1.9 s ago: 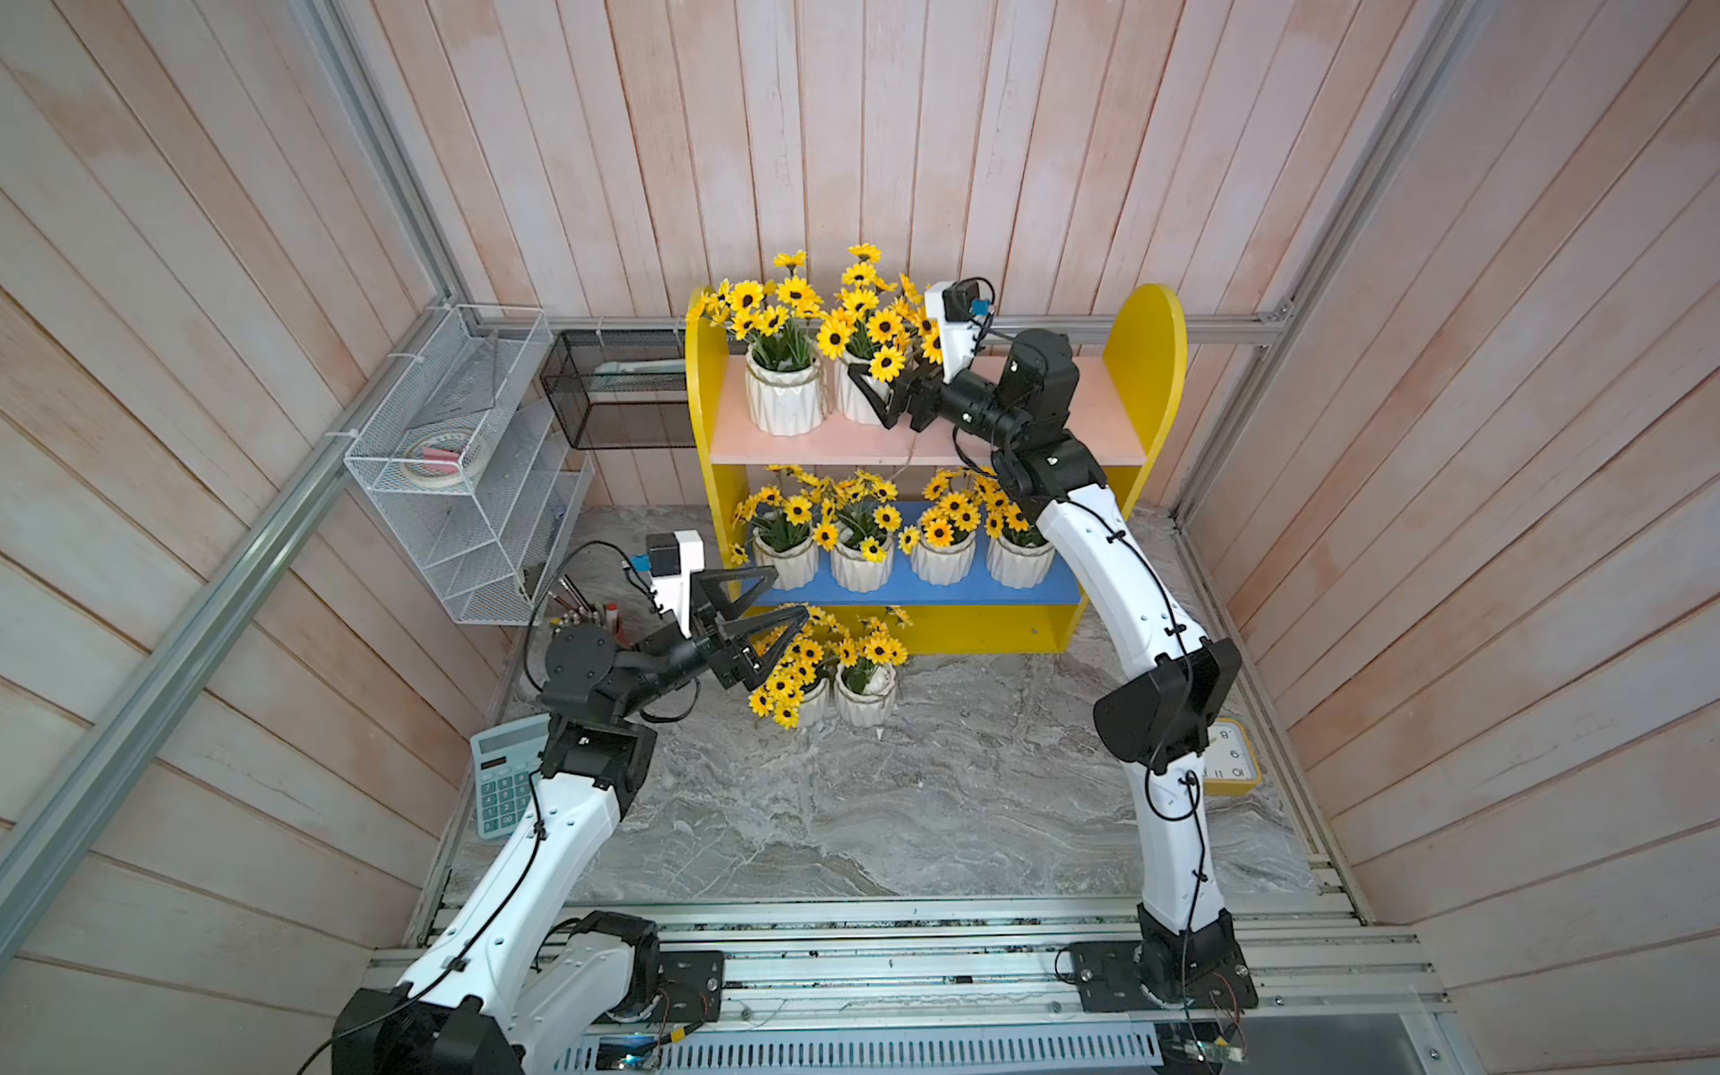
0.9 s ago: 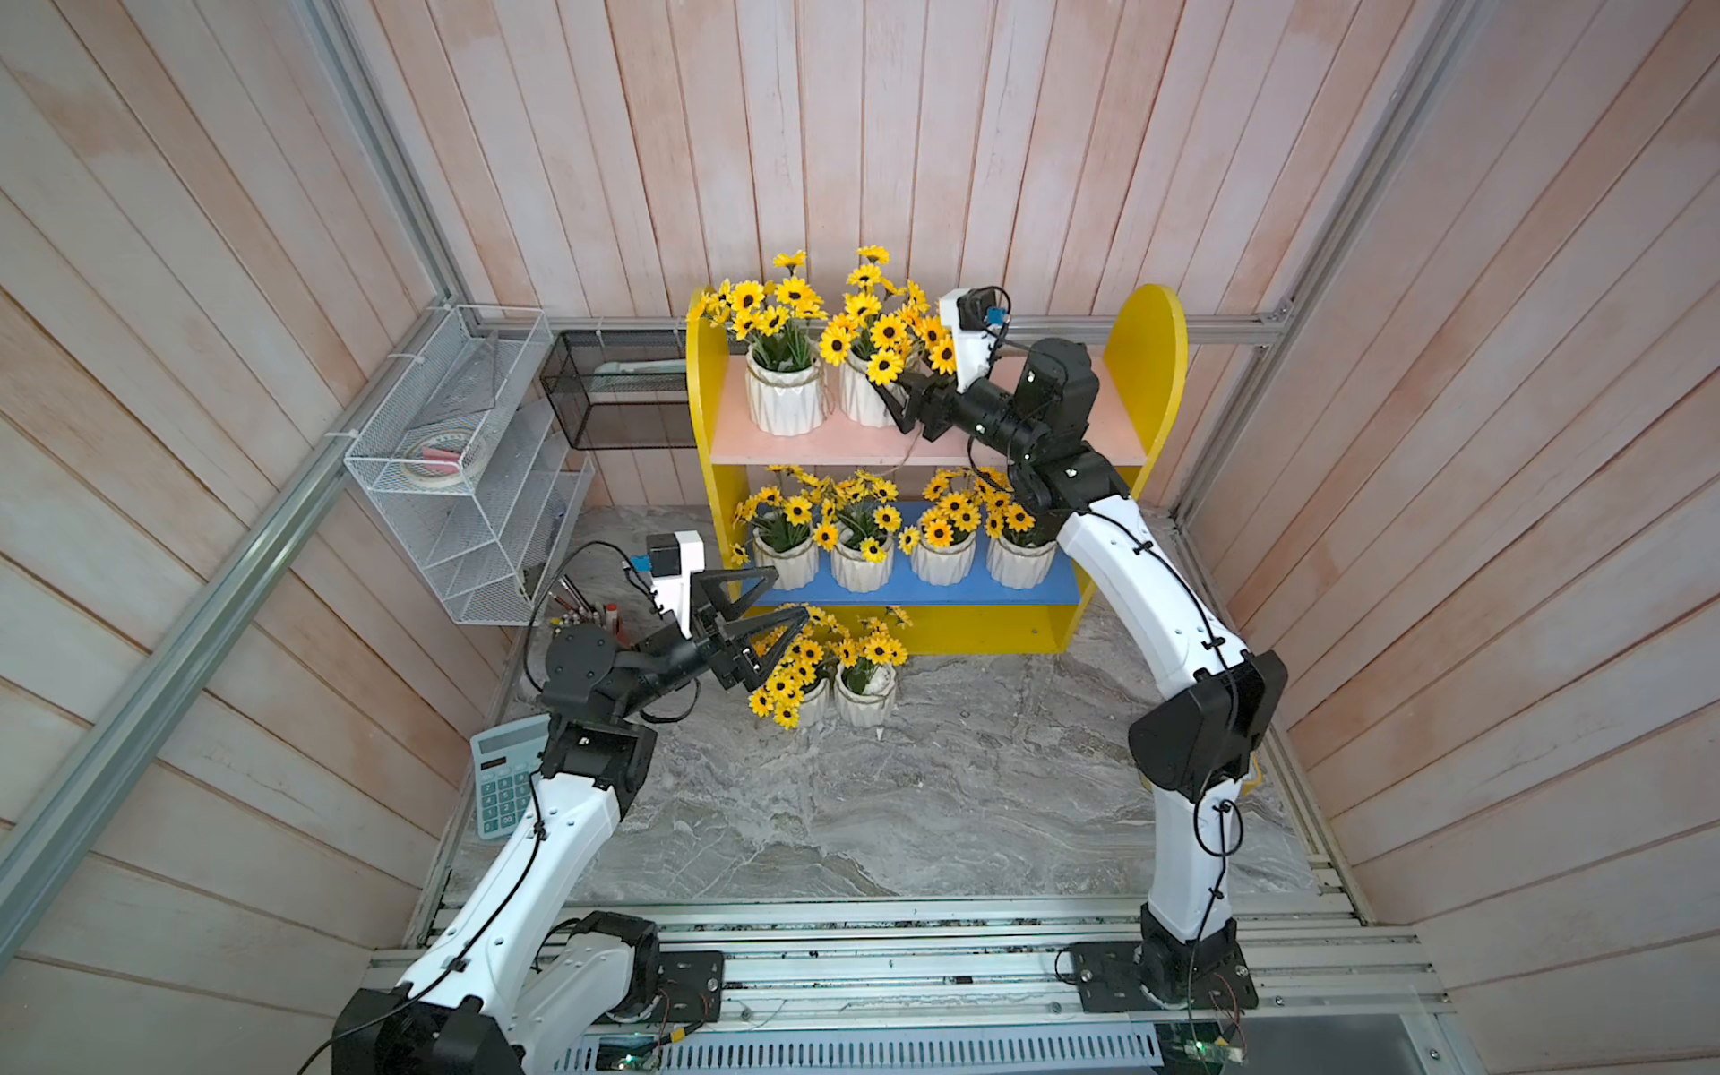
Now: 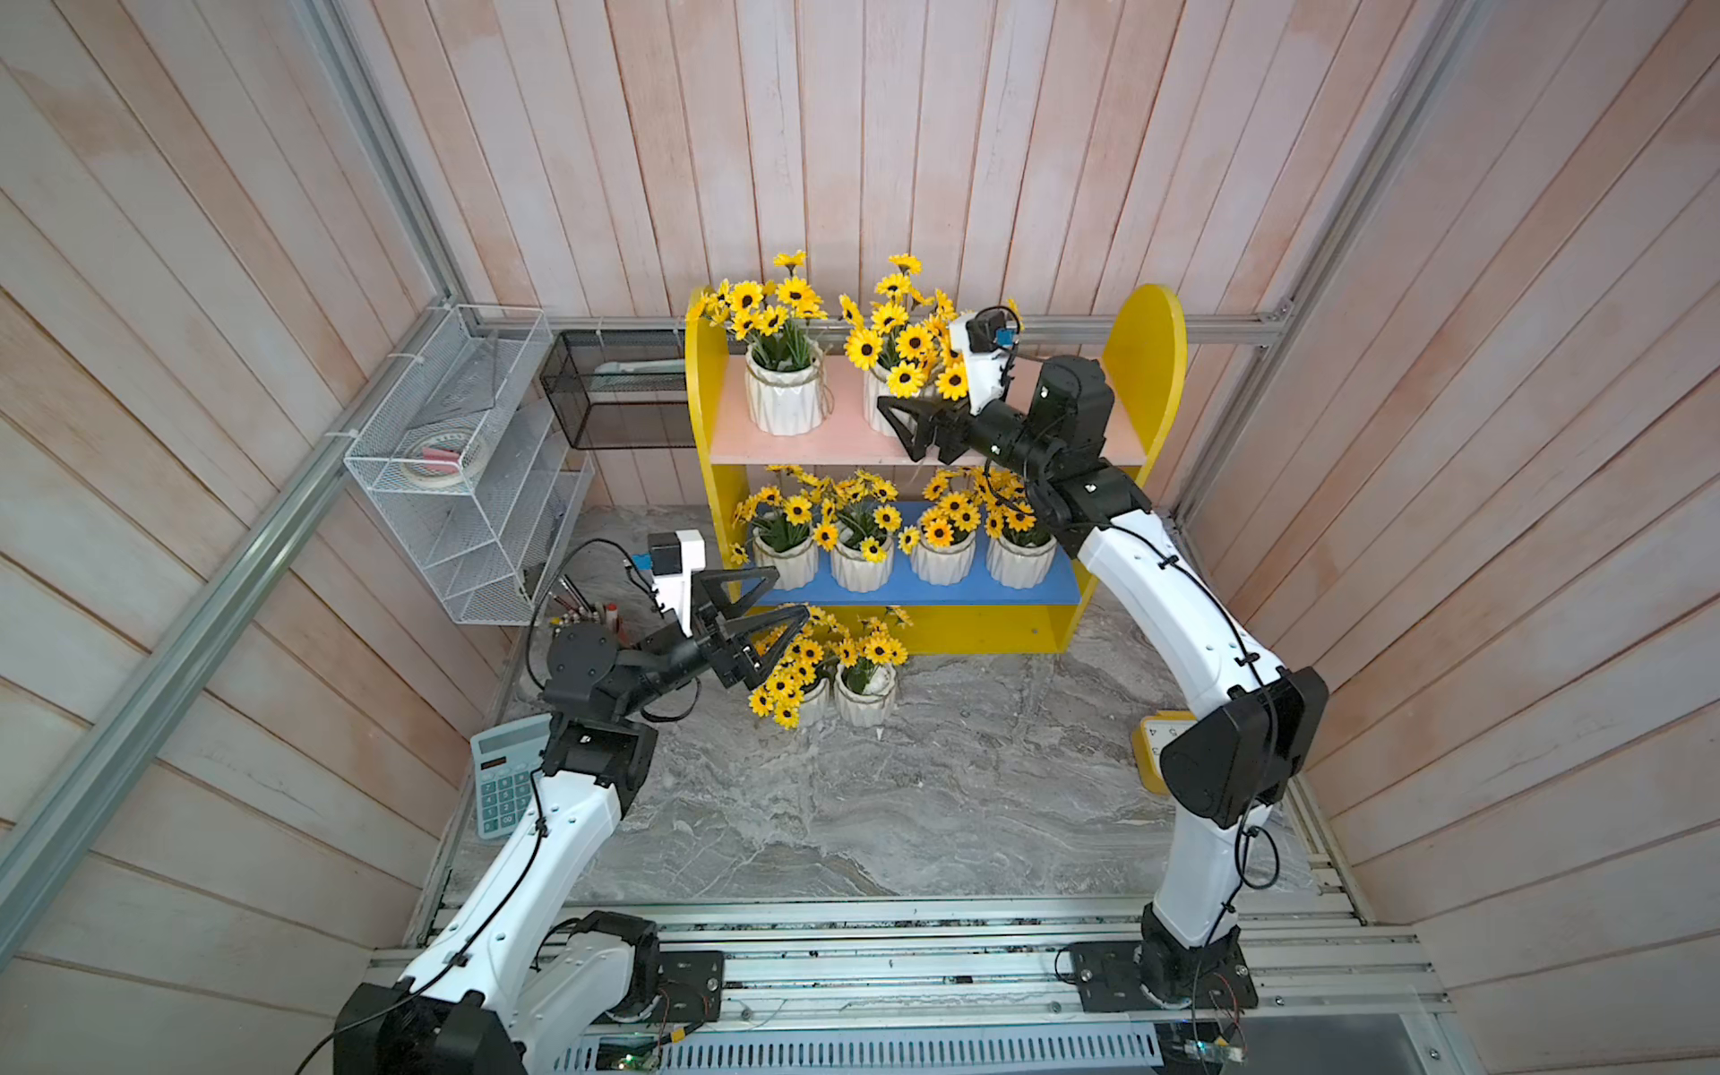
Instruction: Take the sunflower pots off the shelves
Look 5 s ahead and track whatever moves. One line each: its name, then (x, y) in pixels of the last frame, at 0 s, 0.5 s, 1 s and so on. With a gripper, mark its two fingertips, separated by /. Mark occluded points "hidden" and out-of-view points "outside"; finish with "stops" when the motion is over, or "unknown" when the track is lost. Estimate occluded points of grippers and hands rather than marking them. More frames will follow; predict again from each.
white sunflower pot: (903, 352) (907, 350) (908, 349) (928, 378) (956, 408) (991, 494) (998, 644) (989, 691) (964, 689) (943, 688) (938, 694)
robot's left gripper: (777, 572)/(806, 611) (777, 571)/(806, 610) (777, 570)/(806, 609) (791, 579)/(818, 615) (795, 581)/(822, 618) (815, 593)/(842, 630) (856, 620)/(890, 655) (846, 622)/(888, 656) stops
robot's right gripper: (875, 402)/(926, 368) (862, 401)/(913, 368) (861, 390)/(911, 359) (874, 414)/(929, 379) (897, 428)/(958, 392) (938, 503)/(1005, 464) (952, 667)/(1009, 634) (944, 702)/(999, 678) (919, 704)/(970, 682) (904, 693)/(955, 672) (904, 703)/(959, 681)

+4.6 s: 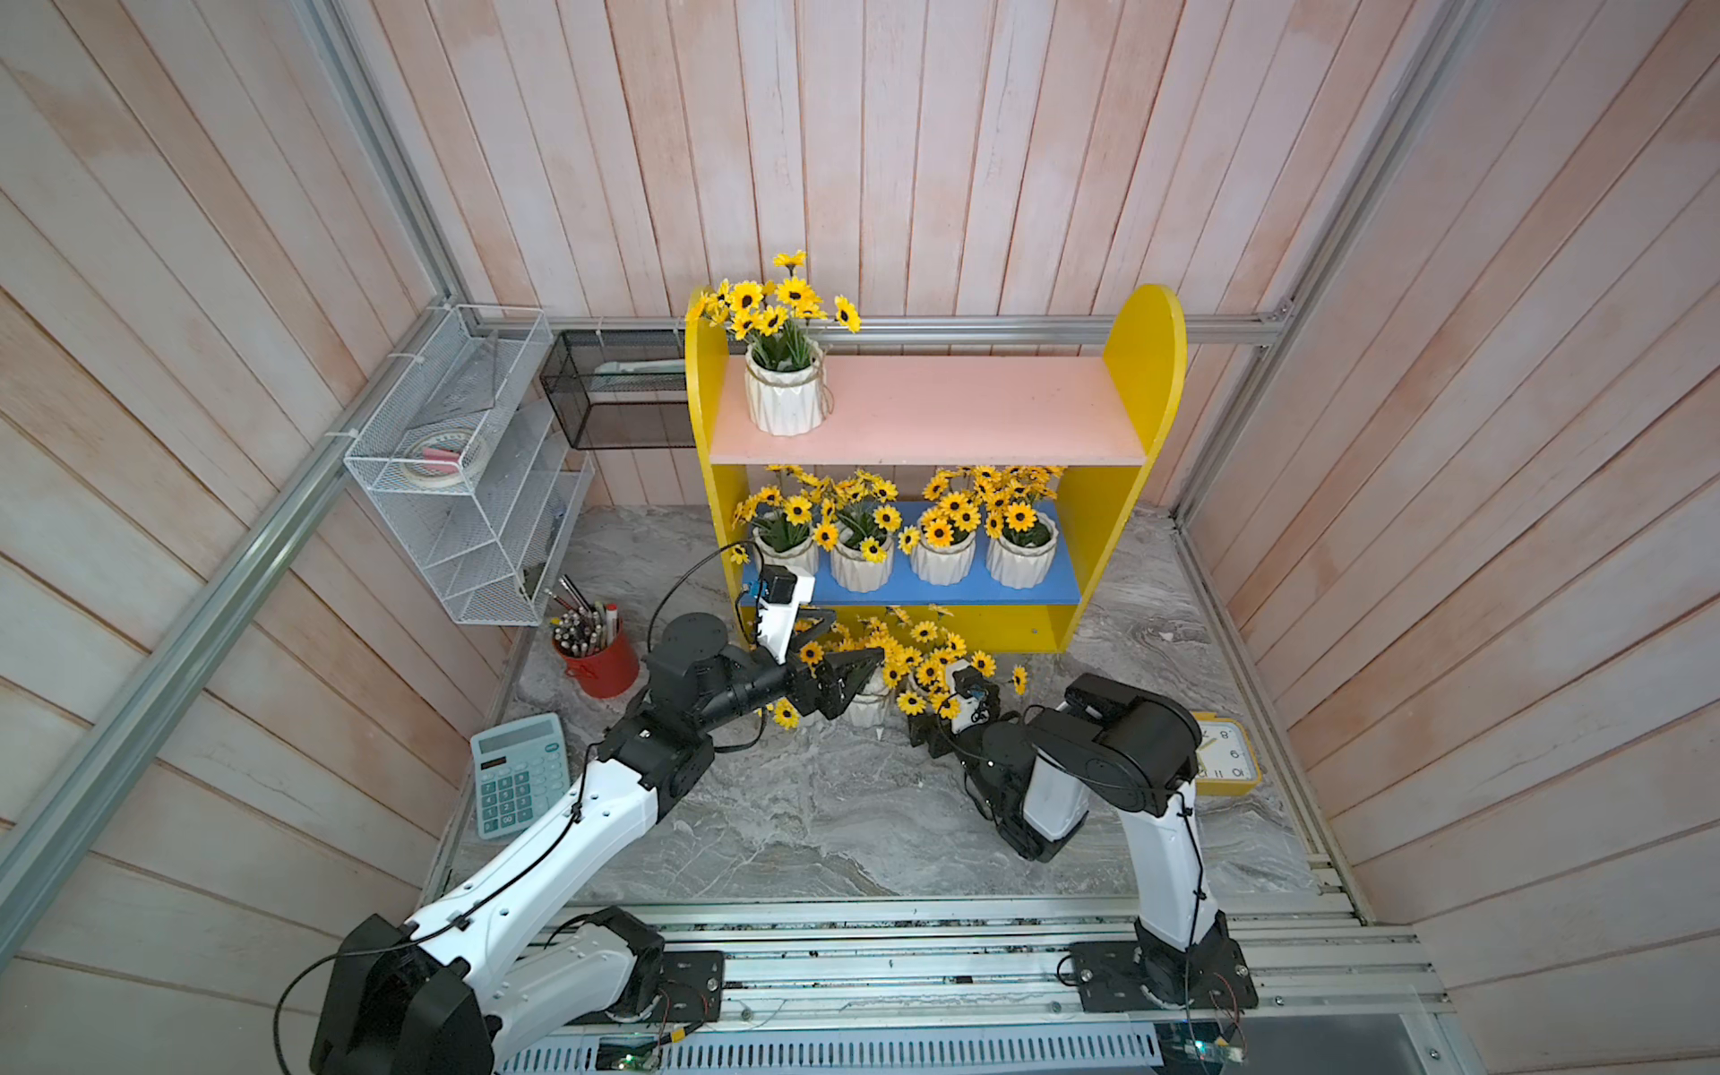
robot's left gripper: (837, 616)/(882, 654) (839, 619)/(885, 657) (833, 618)/(880, 659) (827, 617)/(875, 659) (824, 618)/(872, 659) (776, 579)/(841, 603) (723, 455)/(813, 465) (747, 430)/(832, 446) (753, 421)/(833, 433) (751, 395)/(830, 407) (757, 383)/(834, 395)
robot's right gripper: (903, 693)/(954, 673) (905, 706)/(960, 683) (910, 724)/(965, 698) (921, 729)/(964, 709) (917, 718)/(959, 699) (915, 726)/(972, 701) (936, 731)/(1003, 709) (981, 722)/(1050, 704) stops

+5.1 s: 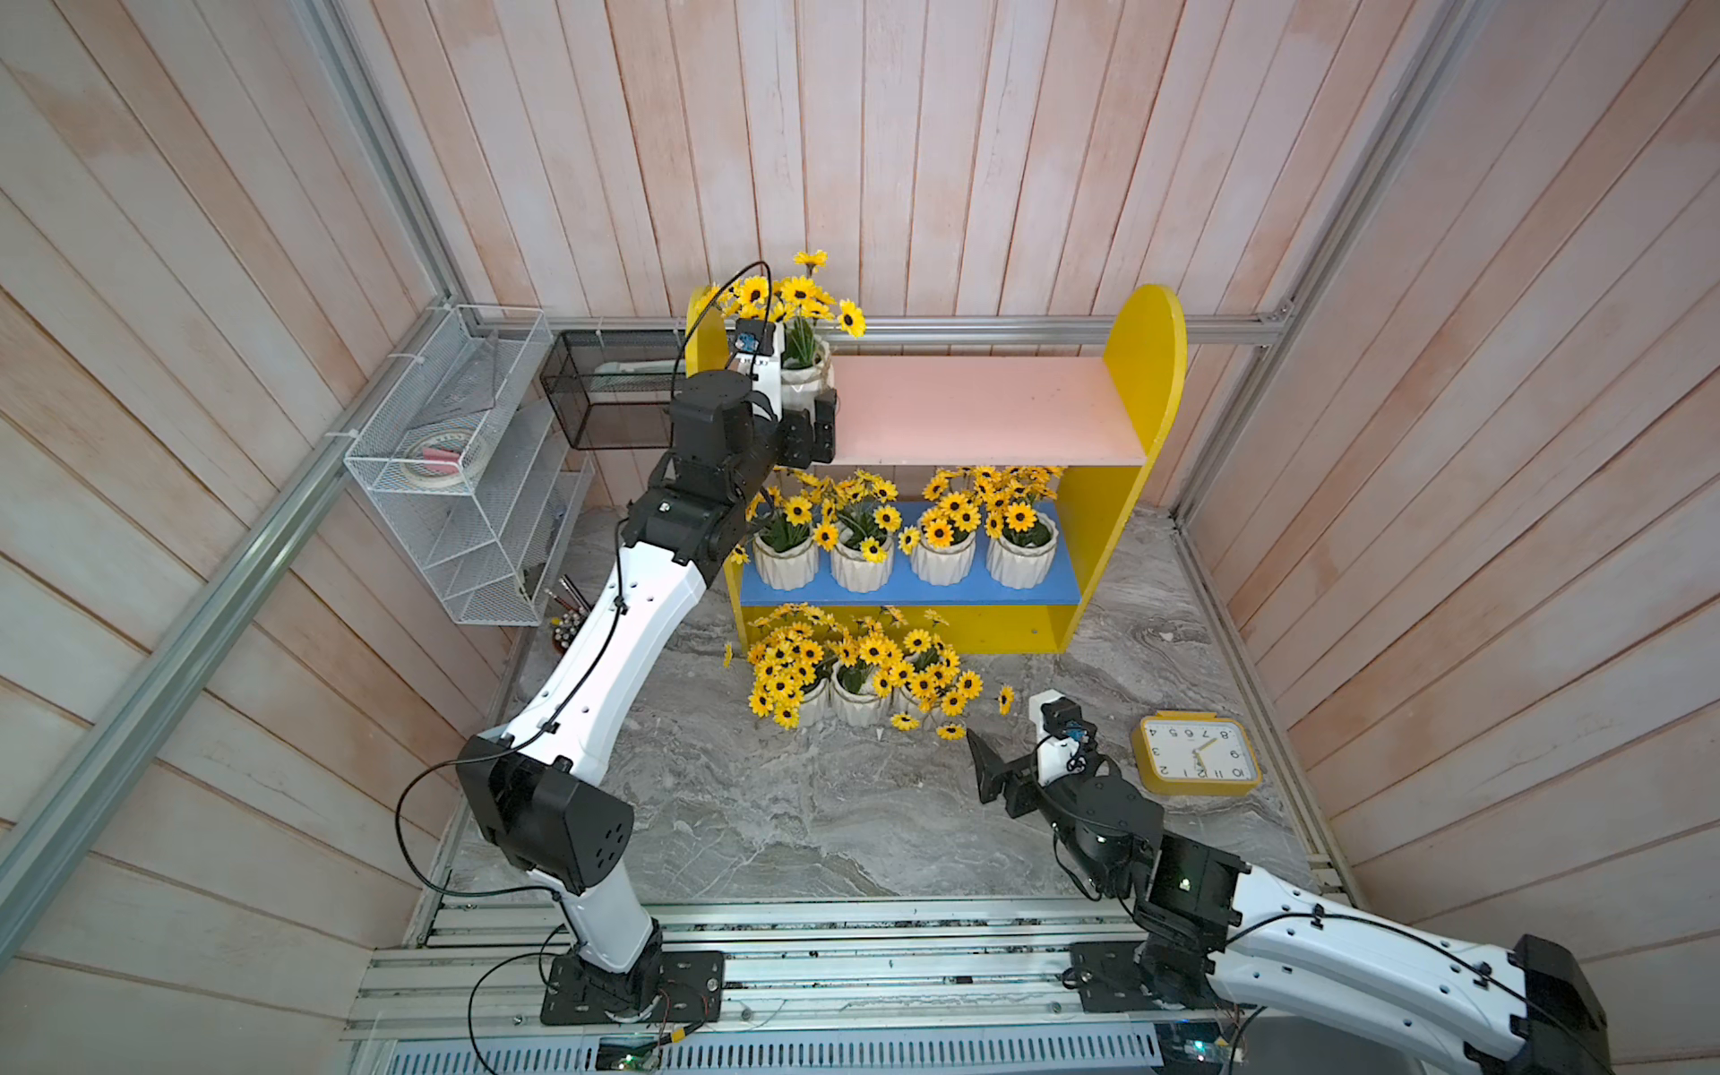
white sunflower pot: (793, 344) (793, 344) (795, 344) (797, 344) (811, 347) (872, 445) (970, 672) (1000, 761) (1028, 767) (1024, 757) (1020, 748)
robot's left gripper: (757, 385)/(834, 396) (751, 370)/(830, 377) (758, 364)/(835, 371) (761, 360)/(833, 369) (788, 367)/(861, 385) (817, 383)/(892, 412) (943, 630)/(1005, 686) (983, 743)/(1033, 803) (1008, 730)/(1058, 783) (1006, 733)/(1052, 783) (994, 735)/(1043, 788)
robot's right gripper: (970, 731)/(1038, 706) (969, 731)/(1036, 705) (970, 731)/(1037, 705) (970, 730)/(1037, 705) (984, 706)/(1054, 687) (1040, 623)/(1116, 622) (1196, 560)/(1264, 593) (1180, 586)/(1226, 613) (1168, 604)/(1209, 627) (1160, 610)/(1201, 632) (1150, 614)/(1194, 638)

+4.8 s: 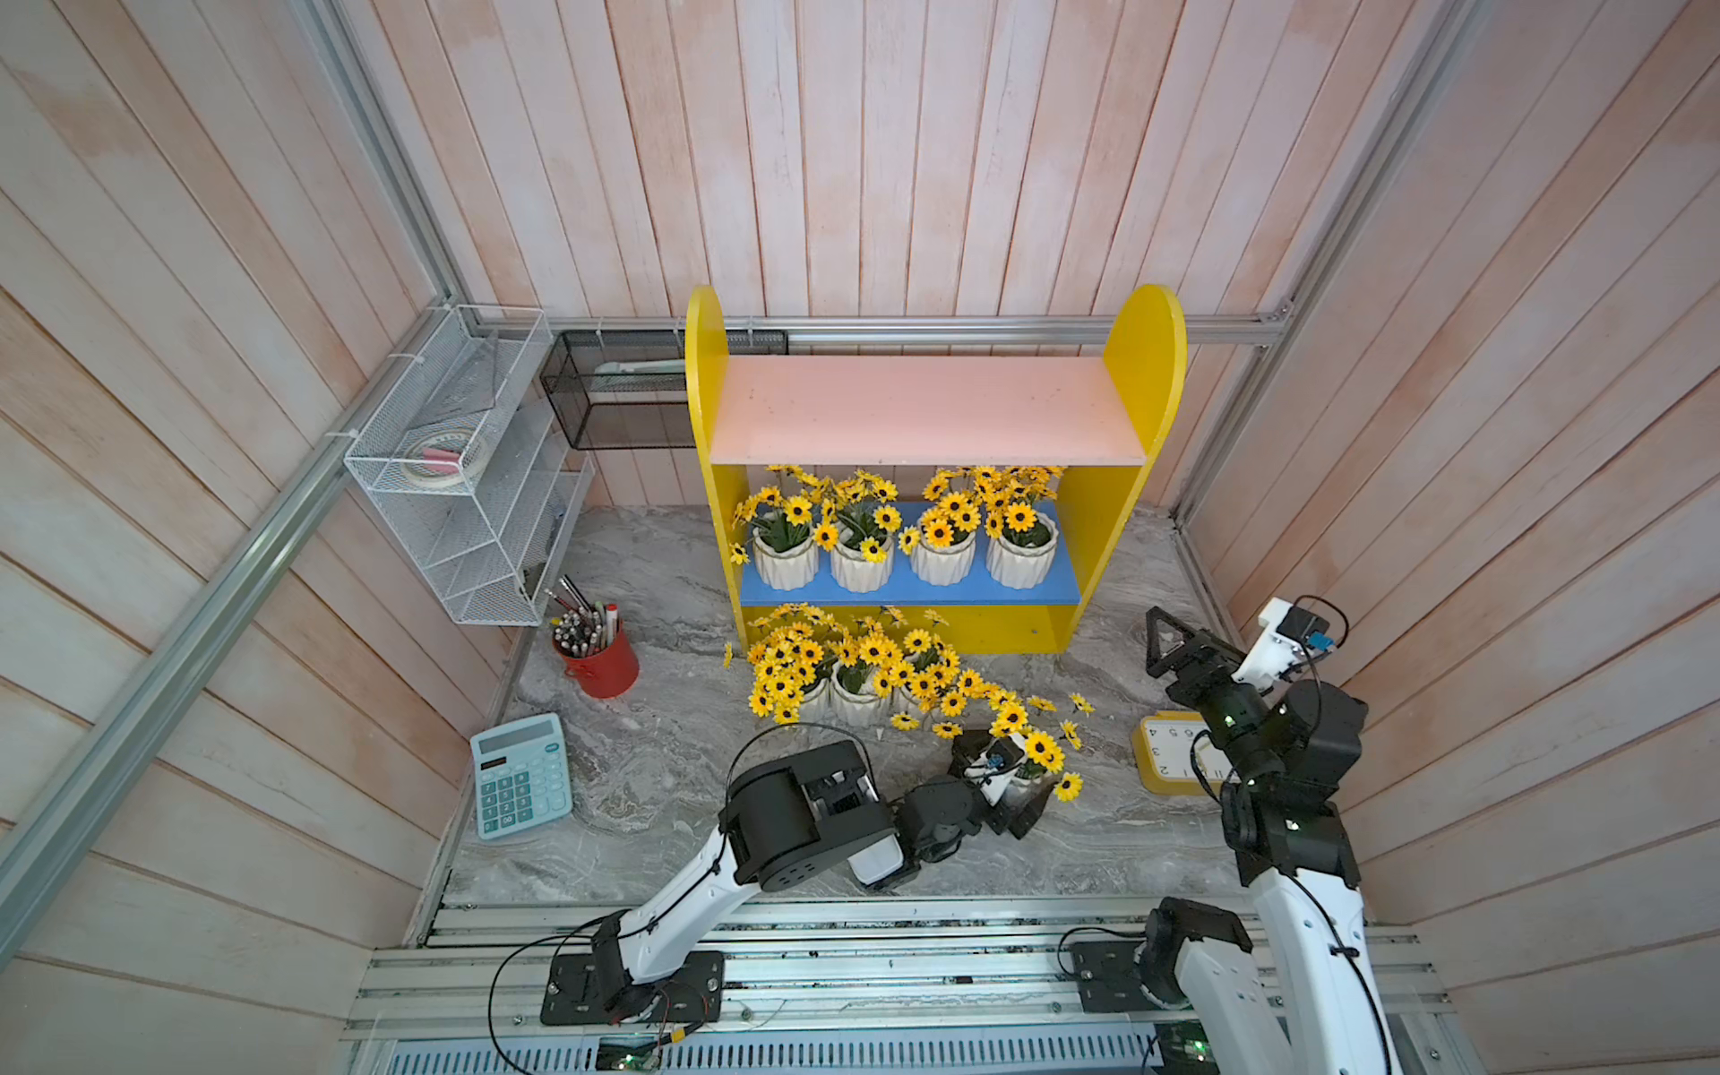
white sunflower pot: (1021, 750) (1017, 746) (1016, 744) (1016, 744) (1016, 744) (1013, 734) (1002, 685) stops
robot's left gripper: (1005, 730)/(1054, 781) (982, 734)/(1032, 790) (928, 754)/(987, 809) (822, 667)/(890, 693) (815, 679)/(881, 699) (814, 678)/(880, 698) (803, 677)/(871, 700) (799, 672)/(868, 696) (796, 646)/(869, 673) (802, 584)/(880, 624) (773, 592)/(842, 619)
robot's right gripper: (1153, 611)/(1196, 633) (1139, 631)/(1184, 659) (1091, 678)/(1125, 691) (1069, 777)/(1089, 787) (1035, 817)/(1052, 829) (1013, 790)/(1027, 802) (992, 738)/(1007, 743) (988, 732)/(1003, 737) (996, 719)/(1017, 723) (1042, 646)/(1085, 649) (1014, 585)/(1081, 583)

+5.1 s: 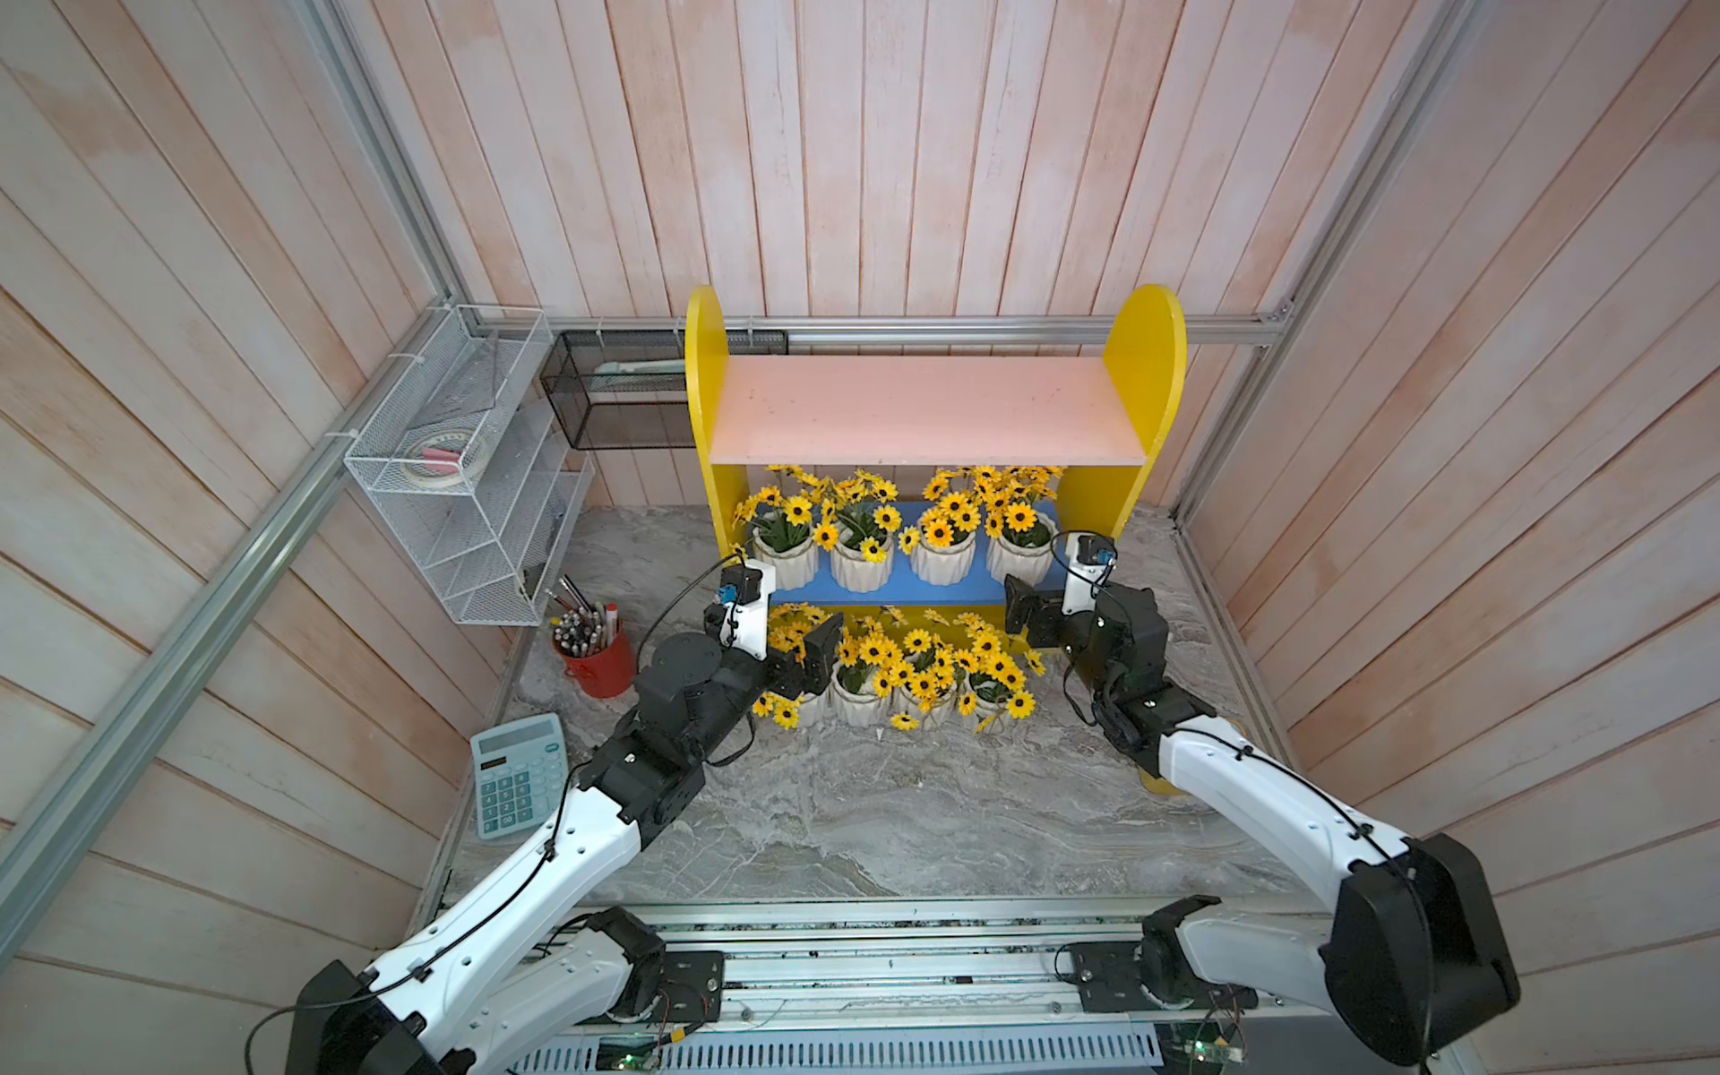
white sunflower pot: (1016, 527) (1016, 527) (1016, 527) (1015, 526) (1014, 525) (1016, 525) (1022, 527) (1031, 531) (1044, 542) (1041, 572) (974, 643)
robot's right gripper: (1008, 578)/(1074, 575) (1004, 560)/(1066, 557) (995, 549)/(1057, 545) (993, 546)/(1055, 541) (990, 542)/(1051, 535) (989, 541)/(1048, 533) (991, 551)/(1050, 542) (997, 549)/(1060, 541) (1004, 565)/(1070, 557) (1005, 608)/(1074, 597) (950, 674)/(1015, 648)

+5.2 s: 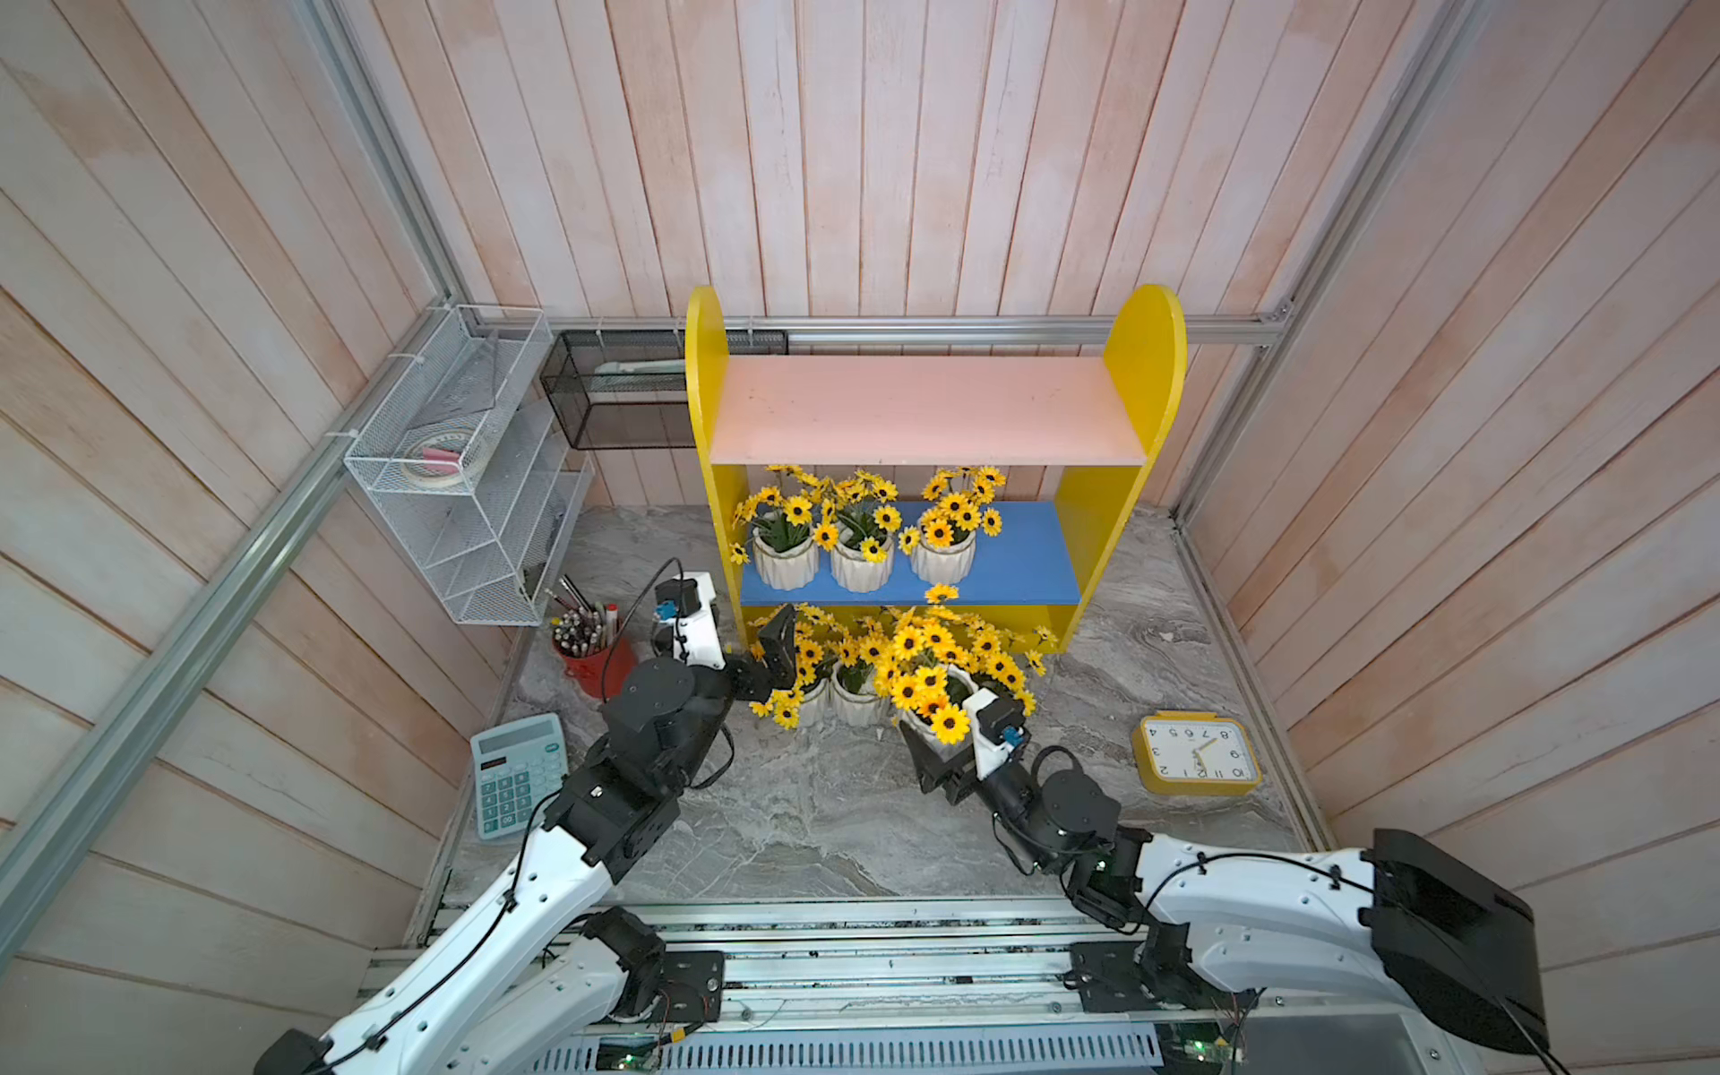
white sunflower pot: (933, 680) (833, 751) (797, 769) stops
robot's left gripper: (719, 608)/(792, 610) (662, 667)/(733, 654) (659, 672)/(731, 659) (660, 673)/(732, 659) (665, 671)/(736, 659) (661, 662)/(733, 652) (665, 644)/(737, 641) (700, 685)/(762, 690) (723, 674)/(787, 677) (724, 665)/(787, 666) (766, 675)/(822, 680)
robot's right gripper: (904, 721)/(964, 681) (801, 817)/(847, 761) (787, 796)/(833, 748) (777, 794)/(824, 748) (774, 791)/(824, 742) (790, 803)/(840, 748) (820, 791)/(872, 734) (910, 739)/(973, 701) (950, 675)/(1018, 654) (957, 603)/(1027, 588) (948, 567)/(1010, 548)

